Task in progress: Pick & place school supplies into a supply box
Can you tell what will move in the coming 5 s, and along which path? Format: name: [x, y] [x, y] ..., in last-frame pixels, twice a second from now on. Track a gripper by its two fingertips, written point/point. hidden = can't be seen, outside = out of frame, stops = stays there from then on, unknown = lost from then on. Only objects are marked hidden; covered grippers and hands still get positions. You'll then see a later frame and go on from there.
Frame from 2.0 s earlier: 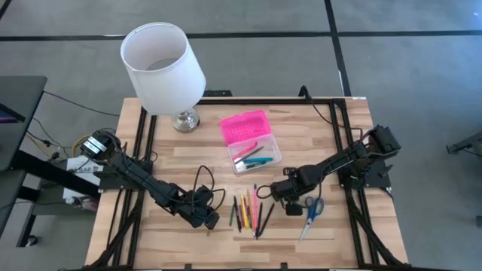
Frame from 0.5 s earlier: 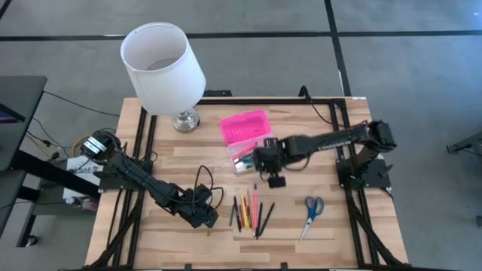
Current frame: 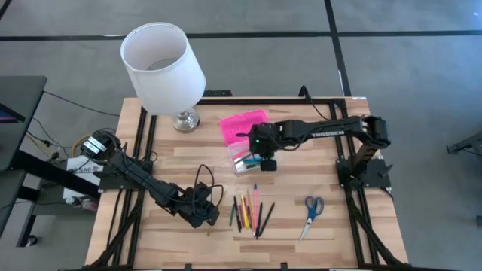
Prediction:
yellow pencil: [216, 215] [216, 215] [216, 215] [216, 215] [216, 215] [216, 215] [216, 215] [217, 214] [219, 212] [225, 202] [242, 167]
robot's left gripper: [214, 205]/[218, 209] [213, 208]/[218, 212] [213, 212]/[218, 215] [211, 207]/[217, 210] [217, 211]/[223, 215] [214, 212]/[220, 217] [212, 212]/[214, 214] [212, 212]/[212, 212] [213, 211]/[213, 211] [216, 200]/[216, 200] [244, 165]/[244, 165]
robot's right gripper: [259, 152]/[259, 150] [257, 154]/[257, 149] [260, 151]/[261, 144] [279, 162]/[279, 154] [297, 182]/[296, 174] [307, 196]/[306, 188] [320, 203]/[319, 195] [317, 203]/[318, 197] [313, 204]/[315, 199] [309, 211]/[312, 206] [307, 214]/[310, 210]

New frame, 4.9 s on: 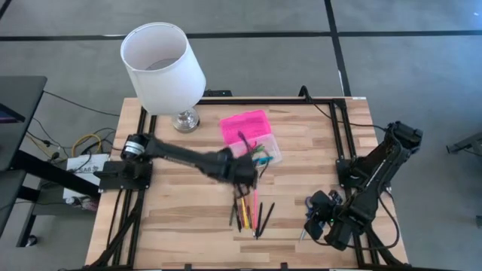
yellow pencil: [240, 172] [250, 151] stops
robot's left gripper: [239, 172]/[239, 172] [254, 149]/[254, 149] [253, 148]/[254, 149] [251, 146]/[254, 151] [241, 149]/[243, 156] [227, 147]/[228, 155] [213, 143]/[215, 151] [210, 143]/[210, 152] stops
robot's right gripper: [307, 214]/[310, 210] [305, 213]/[309, 209] [304, 212]/[308, 208] [304, 212]/[308, 208] [312, 206]/[318, 204] stops

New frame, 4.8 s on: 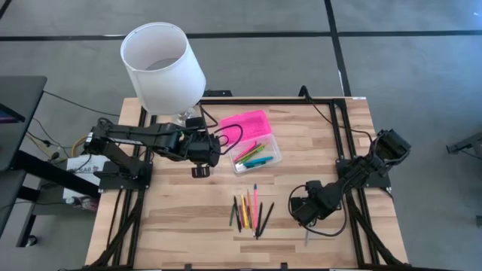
blue-handled scissors: [310, 220] [310, 220] [310, 220] [310, 217] [302, 206] [291, 191] [283, 177] [275, 160] [263, 149] [257, 153] [256, 154]
robot's left gripper: [210, 142]/[211, 151] [209, 142]/[210, 150] [204, 142]/[205, 150] [202, 143]/[204, 151] [202, 146]/[206, 154] [199, 152]/[204, 159] [198, 157]/[204, 164] [198, 160]/[204, 166] [196, 166]/[203, 172] [192, 177]/[199, 182] [191, 176]/[197, 182]
robot's right gripper: [308, 206]/[316, 206] [308, 207]/[312, 207] [304, 203]/[307, 202] [300, 199]/[303, 197] [295, 192]/[297, 190] [282, 186]/[284, 183] [273, 177]/[274, 174] [262, 155]/[263, 152] [247, 143]/[248, 140] [241, 148]/[241, 144] [243, 153]/[243, 150]

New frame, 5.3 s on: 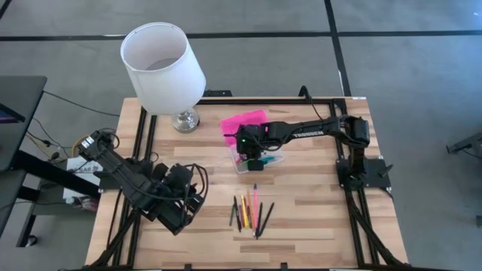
robot's left gripper: [189, 178]/[196, 184] [189, 179]/[196, 184] [191, 180]/[198, 184] [213, 195]/[219, 199] [222, 201]/[226, 204] [231, 208]/[235, 211] [231, 208]/[235, 211] [229, 215]/[232, 218] [226, 219]/[230, 222] stops
robot's right gripper: [247, 154]/[246, 150] [247, 154]/[247, 147] [246, 157]/[246, 148] [252, 162]/[252, 153] [272, 182]/[273, 174] [277, 207]/[274, 199] [273, 219]/[270, 213] [270, 221]/[266, 215] [267, 220]/[264, 214] [269, 221]/[265, 216] [273, 220]/[271, 217]

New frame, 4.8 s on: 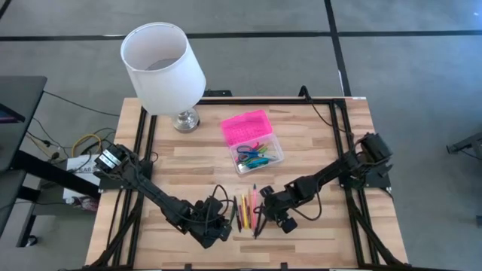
black pen: [267, 219] [267, 218] [277, 218] [279, 218] stops
robot's left gripper: [225, 218]/[229, 221] [227, 219]/[231, 222] [228, 214]/[233, 217] [228, 214]/[232, 216] [231, 212]/[234, 214] [231, 209]/[236, 213] [228, 211]/[234, 215] [222, 211]/[227, 216] [216, 214]/[221, 219] [208, 212]/[213, 217] [212, 209]/[216, 216]
robot's right gripper: [271, 219]/[268, 215] [275, 221]/[274, 219] [284, 221]/[283, 219] [287, 222]/[287, 221] [288, 223]/[288, 221] [288, 223]/[288, 222] [288, 224]/[288, 222] [288, 224]/[288, 222] [288, 224]/[288, 222] [286, 222]/[287, 220] [283, 221]/[283, 219]

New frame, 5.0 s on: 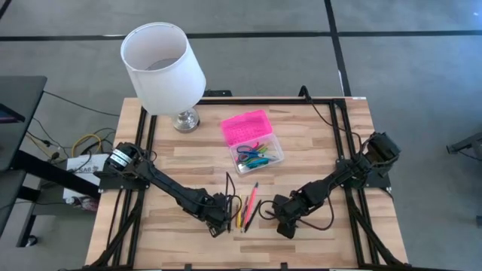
black pen: [282, 218] [282, 214] [282, 211] [283, 211] hidden [271, 153] [266, 146] [261, 144] stops
robot's right gripper: [283, 221]/[283, 219] [284, 212]/[285, 210] [286, 213]/[286, 211] [286, 213]/[286, 212] [286, 201]/[286, 201] [273, 162]/[273, 161] [266, 146]/[267, 144] [262, 153]/[263, 150] [261, 152]/[262, 147] [281, 173]/[282, 167] [298, 195]/[299, 189]

